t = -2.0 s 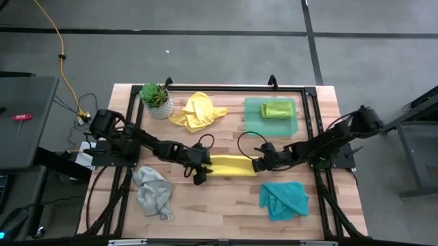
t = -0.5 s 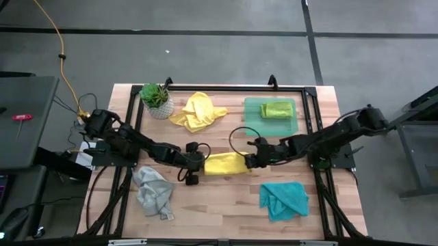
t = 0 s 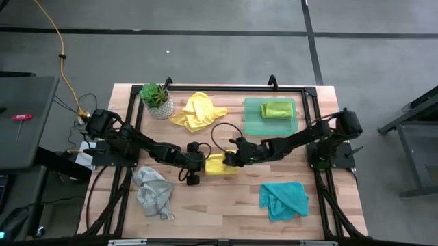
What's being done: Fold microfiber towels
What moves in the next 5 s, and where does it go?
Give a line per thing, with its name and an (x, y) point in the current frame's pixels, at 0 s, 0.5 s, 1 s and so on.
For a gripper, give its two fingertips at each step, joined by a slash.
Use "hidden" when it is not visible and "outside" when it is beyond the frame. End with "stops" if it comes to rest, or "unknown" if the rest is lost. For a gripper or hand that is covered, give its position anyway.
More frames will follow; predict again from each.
robot's left gripper: (206, 167)/(206, 167) (208, 167)/(208, 167) (208, 169)/(208, 169) (209, 167)/(209, 167) (209, 167)/(209, 167) (201, 161)/(201, 161) (215, 158)/(215, 158) (209, 166)/(209, 166) (212, 164)/(212, 164) stops
robot's right gripper: (223, 163)/(223, 163) (215, 163)/(215, 163) (213, 163)/(213, 163) (213, 166)/(213, 166) (210, 165)/(212, 163) (228, 161)/(231, 155) (239, 157)/(243, 155) (239, 156)/(243, 154) (240, 156)/(244, 154) (233, 160)/(237, 160) (236, 158)/(240, 158)

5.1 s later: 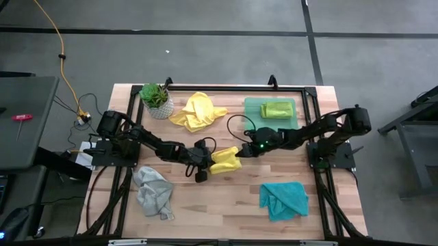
yellow microfiber towel: (225, 160) (225, 160) (225, 160) (225, 160) (225, 160) (228, 162) (234, 160) (254, 145) (262, 128) (265, 126) (269, 123)
robot's left gripper: (212, 165)/(212, 165) (213, 165)/(213, 165) (213, 165)/(213, 165) (213, 165)/(213, 165) (213, 165)/(213, 165) (213, 165)/(213, 165) (205, 141)/(205, 141) (199, 134)/(199, 134) (201, 142)/(201, 142) stops
robot's right gripper: (235, 156)/(239, 156) (238, 157)/(242, 158) (236, 156)/(242, 156) (231, 157)/(238, 159) (232, 157)/(238, 159) (235, 161)/(235, 161) (242, 158)/(242, 158) (264, 141)/(264, 141) (261, 115)/(261, 115) (267, 109)/(267, 109) (269, 116)/(269, 116)

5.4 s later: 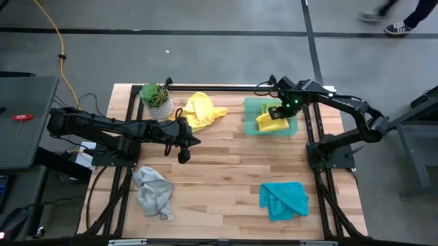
robot's left gripper: (201, 142)/(201, 142) (201, 142)/(201, 142) (201, 142)/(201, 142) (201, 141)/(201, 141) (201, 141)/(201, 141) (206, 134)/(206, 134) (194, 148)/(194, 156) (160, 193)/(157, 202) (158, 196)/(156, 205) (158, 200)/(157, 202) (176, 176)/(176, 176)
robot's right gripper: (281, 118)/(281, 118) (287, 118)/(287, 118) (288, 120)/(288, 120) (285, 122)/(291, 121) (273, 115)/(281, 114) (243, 128)/(247, 124) (239, 155)/(241, 148) stops

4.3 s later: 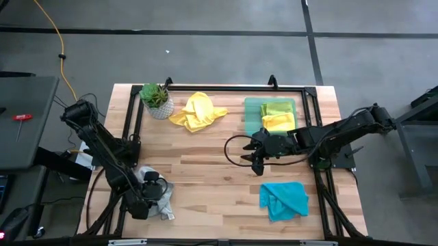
gray microfiber towel: (154, 193) (155, 192) (176, 175) (201, 158) (201, 161) (201, 161) (201, 161) (201, 161) (201, 161) (202, 159) (206, 149)
robot's left gripper: (159, 197)/(157, 204) (163, 195)/(163, 196) (200, 137)/(200, 137) (194, 141)/(194, 141) (181, 186)/(181, 186) (184, 184)/(184, 184) (186, 183)/(186, 183) (186, 183)/(186, 183) (186, 182)/(186, 182) (185, 180)/(185, 180) (184, 123)/(184, 123)
robot's right gripper: (241, 156)/(243, 149) (241, 155)/(243, 148) (241, 155)/(243, 148) (241, 155)/(243, 148) (239, 150)/(242, 143) (218, 143)/(220, 137) (213, 144)/(215, 139) (210, 146)/(212, 141) (209, 145)/(210, 142) (209, 140)/(209, 140) (233, 121)/(233, 121)

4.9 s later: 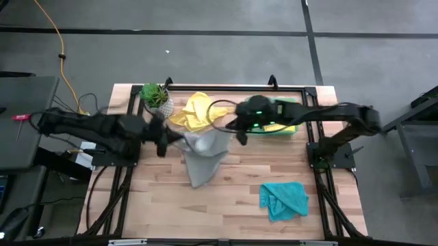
gray microfiber towel: (204, 153) (215, 132) (217, 140) (217, 137) (214, 126) (210, 134) (209, 171) (208, 170) (209, 163) stops
robot's left gripper: (186, 136)/(186, 136) (183, 97)/(183, 97) (166, 140)/(166, 140) (171, 110)/(171, 110) (170, 82)/(170, 82) (160, 148)/(160, 148) (170, 206)/(170, 206) (173, 178)/(173, 178) (171, 154)/(171, 154) (172, 145)/(172, 145) (172, 143)/(172, 143)
robot's right gripper: (226, 127)/(226, 127) (252, 101)/(252, 101) (258, 142)/(258, 142) (262, 111)/(262, 111) (263, 90)/(263, 90) (252, 157)/(252, 157) (249, 202)/(249, 202) (245, 173)/(245, 173) (244, 146)/(244, 146) stops

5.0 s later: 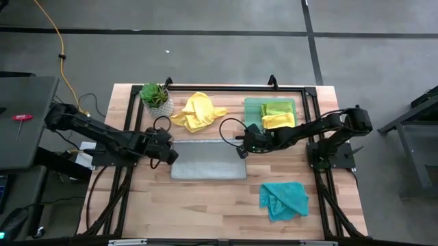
robot's left gripper: (172, 143)/(172, 143) (169, 136)/(172, 139) (173, 147)/(176, 155) (175, 137)/(179, 142) (175, 137)/(179, 140) (176, 137)/(180, 140) (178, 141)/(178, 141) (176, 140)/(176, 140) (172, 138)/(172, 138) (173, 137)/(174, 137) (179, 136)/(183, 141)
robot's right gripper: (244, 142)/(244, 142) (242, 137)/(247, 134) (248, 150)/(253, 144) (247, 160)/(252, 155) (247, 160)/(252, 155) (247, 160)/(252, 155) (247, 158)/(252, 153) (247, 158)/(252, 153) (247, 156)/(252, 152) (246, 156)/(252, 151) (243, 155)/(248, 150)

